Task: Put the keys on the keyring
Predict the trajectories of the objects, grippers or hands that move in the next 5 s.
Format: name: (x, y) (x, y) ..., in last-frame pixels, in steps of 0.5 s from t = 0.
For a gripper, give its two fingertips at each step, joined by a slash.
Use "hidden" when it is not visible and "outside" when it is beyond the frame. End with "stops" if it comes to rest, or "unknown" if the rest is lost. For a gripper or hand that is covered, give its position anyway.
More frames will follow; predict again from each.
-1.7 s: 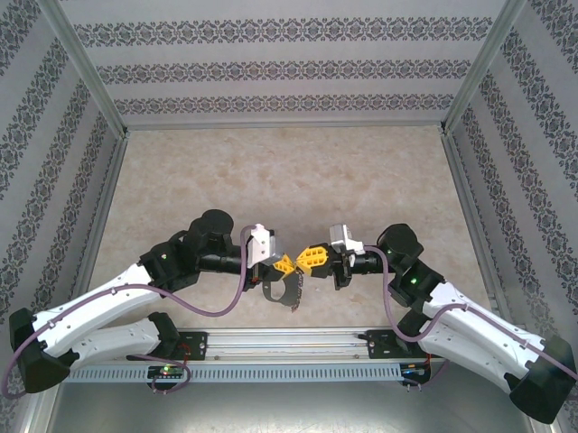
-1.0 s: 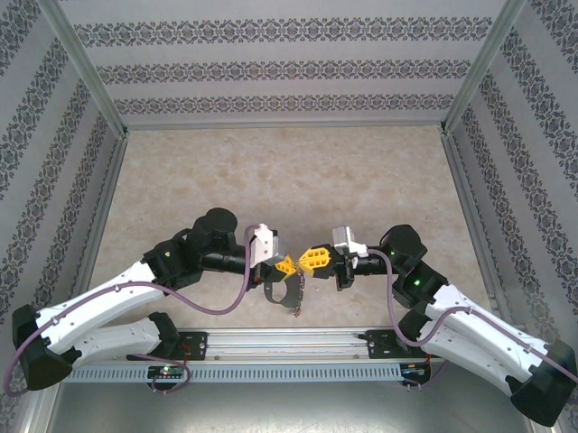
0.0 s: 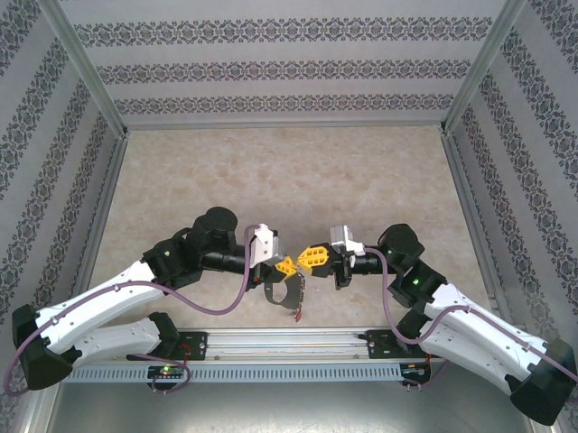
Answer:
grey metal keyring plate: (284, 289) (277, 283) (269, 278) (267, 276) (266, 275) (264, 275) (261, 276) (260, 277) (258, 281) stops
key with yellow tag: (303, 268) (315, 265) (327, 262) (338, 267) (337, 274) (335, 277) stops
key with red tag: (297, 315) (291, 306) (285, 298) (286, 295) (286, 295) (282, 296) (277, 296) (275, 299) (275, 304) stops
robot's left gripper: (295, 271)/(295, 271) (294, 269)/(294, 269) (275, 260)/(275, 260) (272, 258)/(272, 258) (269, 258)/(269, 258) (270, 259)/(270, 259) (269, 259)/(269, 260) (260, 258)/(260, 258) (257, 265)/(257, 265) stops
robot's right gripper: (298, 262)/(298, 261) (303, 247)/(303, 246) (325, 252)/(326, 252) (341, 257)/(341, 257) (347, 269)/(349, 269) (347, 265)/(356, 266) (322, 258)/(338, 253) (324, 267)/(339, 254) (328, 280)/(337, 270) (334, 285)/(341, 277) (336, 284)/(342, 278)

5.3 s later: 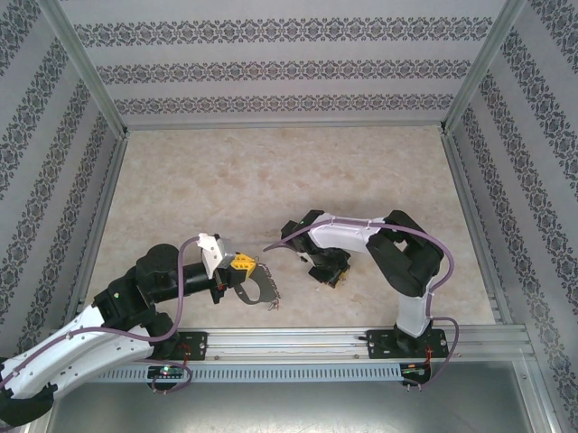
grey metal keyring plate: (256, 283) (256, 282) (256, 282) (256, 282) (258, 280) (266, 286) (277, 286) stops
key with yellow tag: (334, 278) (335, 278) (338, 279) hidden (301, 267) (300, 266) (294, 271) (300, 272) (306, 272) (301, 272) (297, 277)
key with red tag: (274, 306) (275, 303) (276, 303) (276, 304) (277, 302) (284, 308) (291, 307) (287, 310) (282, 314) stops
robot's left gripper: (255, 264)/(255, 264) (254, 264)/(254, 264) (254, 264)/(254, 264) (253, 264)/(253, 264) (258, 260)/(258, 260) (273, 269)/(273, 269) (285, 269)/(285, 269) (287, 270)/(287, 271) (282, 272)/(282, 272) (284, 273)/(284, 273) (285, 278)/(285, 278)
robot's right gripper: (338, 282)/(343, 276) (340, 280)/(344, 276) (342, 278)/(343, 276) (341, 273)/(341, 273) (304, 264)/(304, 264) (297, 267)/(297, 266) (290, 269)/(290, 268) (295, 265)/(295, 265) (305, 271)/(305, 270) (301, 273)/(301, 272) (294, 278)/(294, 277)

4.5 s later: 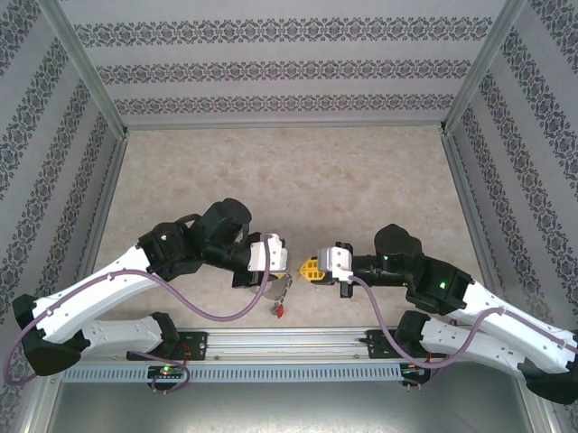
key with yellow tag: (301, 272) (296, 277) (292, 282) (289, 285) (290, 283) (291, 281) (292, 276) (293, 270) (293, 269) (290, 273) (289, 278)
key with red tag: (278, 310) (279, 312) (280, 314) (280, 316) (279, 315) (280, 310) (281, 300) (281, 296) (284, 293) (290, 292) (294, 294)
robot's right gripper: (301, 272)/(301, 271) (294, 278)/(294, 277) (292, 278)/(292, 277) (291, 277)/(291, 276) (291, 275)/(291, 274) (291, 271)/(291, 270) (290, 265)/(290, 265) (290, 264)/(291, 263) (292, 260)/(292, 260) (296, 258)/(298, 248) (304, 279)/(305, 263)

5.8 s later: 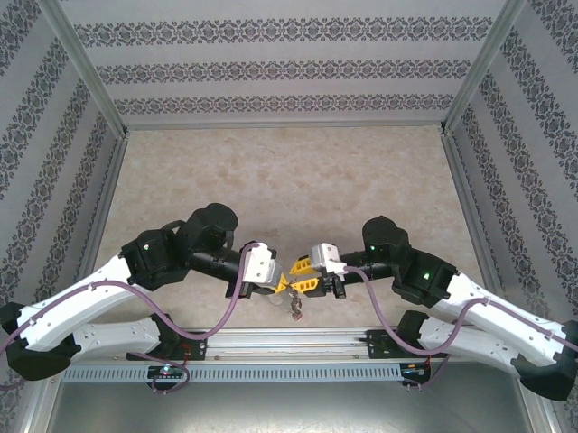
grey metal keyring plate: (282, 292) (284, 280) (287, 267) (289, 268) (291, 271) (294, 273) (294, 270) (294, 267) (294, 264) (293, 266) (293, 273)
key with yellow tag: (294, 290) (296, 273) (298, 256) (300, 256) (302, 257) stops
key with red tag: (296, 314) (295, 301) (294, 288) (299, 290) (305, 293) (311, 297) (308, 294) (305, 291) (303, 288) (298, 290) (301, 301)
robot's left gripper: (285, 286)/(285, 286) (287, 281)/(287, 281) (284, 251)/(285, 264) (289, 250)/(290, 261) (292, 259)/(292, 259) (294, 267)/(294, 267) (289, 271)/(289, 271) (291, 246)/(293, 259) (297, 244)/(298, 252) (296, 248)/(297, 256) (297, 257)/(297, 257)
robot's right gripper: (291, 287)/(290, 276) (292, 279)/(292, 278) (297, 255)/(297, 254) (296, 257)/(296, 256) (297, 259)/(297, 257) (299, 265)/(300, 261) (295, 268)/(295, 267) (299, 255)/(299, 254) (301, 253)/(302, 252) (303, 256)/(303, 255) (301, 259)/(302, 257)

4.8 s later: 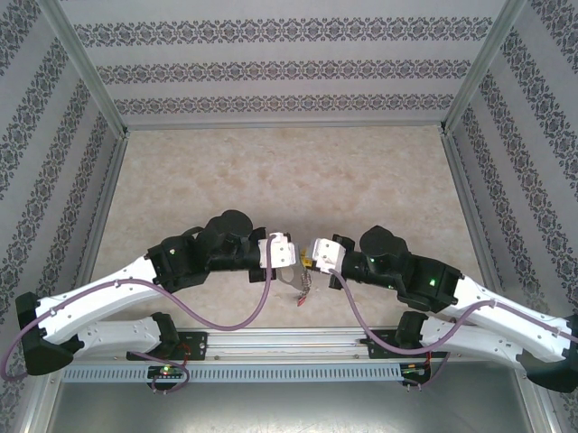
key with red tag: (301, 300) (302, 304) (309, 309) (302, 292) (300, 287) (302, 287) (295, 297) stops
robot's left gripper: (296, 255)/(296, 255) (295, 262)/(295, 262) (294, 269)/(294, 269) (299, 256)/(299, 267) (298, 250)/(299, 261) (299, 258)/(299, 258) stops
robot's right gripper: (301, 257)/(301, 256) (300, 264)/(301, 258) (300, 270)/(300, 266) (304, 262)/(305, 262) (302, 260)/(302, 259) (304, 260)/(305, 258) (305, 262)/(308, 254) (303, 265)/(306, 254) (304, 261)/(306, 255) (309, 258)/(312, 248) (301, 264)/(301, 261)

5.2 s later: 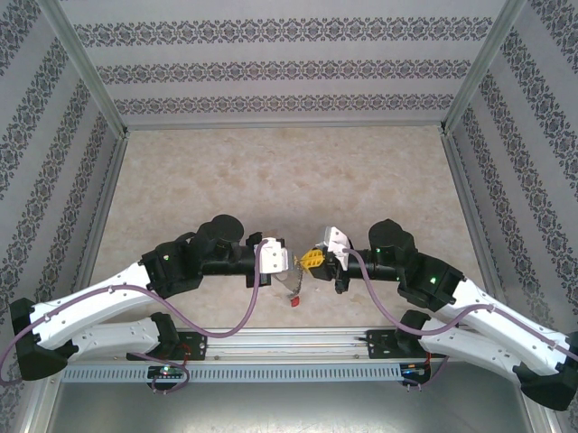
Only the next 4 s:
grey metal keyring plate: (287, 274) (287, 275) (286, 275) (286, 275) (284, 275) (284, 277) (283, 279) (284, 280) (286, 288)
key with yellow tag: (296, 262) (296, 262) (295, 263) (295, 265) (294, 267) (300, 270) (301, 273) (303, 275) (305, 281)
robot's left gripper: (296, 261)/(296, 261) (296, 262)/(296, 262) (296, 262)/(296, 262) (295, 264)/(295, 264) (292, 266)/(292, 266) (293, 265)/(293, 265) (291, 267)/(291, 268) (292, 268)/(292, 268) (293, 276)/(293, 276)
robot's right gripper: (301, 264)/(301, 263) (302, 266)/(303, 263) (302, 266)/(303, 265) (302, 267)/(302, 267) (299, 265)/(299, 265) (300, 264)/(301, 263) (295, 268)/(295, 267) (308, 268)/(310, 256) (303, 280)/(304, 267)

